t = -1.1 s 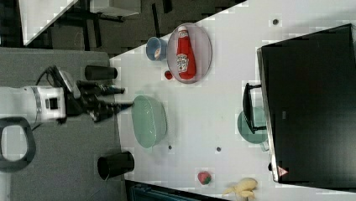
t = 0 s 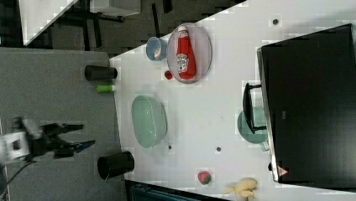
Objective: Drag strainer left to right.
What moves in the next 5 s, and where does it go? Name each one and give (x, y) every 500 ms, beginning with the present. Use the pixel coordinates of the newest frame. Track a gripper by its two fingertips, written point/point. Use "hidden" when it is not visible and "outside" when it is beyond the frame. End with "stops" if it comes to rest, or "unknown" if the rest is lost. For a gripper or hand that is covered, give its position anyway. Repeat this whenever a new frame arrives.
green oval strainer: (149, 121) (149, 121) (149, 121) (152, 122) (156, 123) (160, 121) (167, 120) (180, 119) (194, 116) (207, 114) (209, 113)
black two-finger gripper: (84, 127)/(95, 142) (107, 122)/(115, 139) (130, 118)/(135, 136) (146, 113)/(151, 132) (156, 108)/(165, 127) (163, 113)/(168, 134) (173, 114)/(177, 137) (187, 110)/(193, 133) (203, 107)/(211, 130) (219, 103)/(228, 127) (195, 106)/(205, 130)

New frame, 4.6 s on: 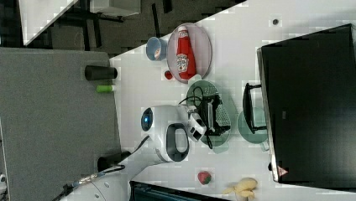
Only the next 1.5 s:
black two-finger gripper: (221, 102)/(230, 127) (192, 106)/(202, 131) (162, 110)/(173, 134) (133, 114)/(144, 138)

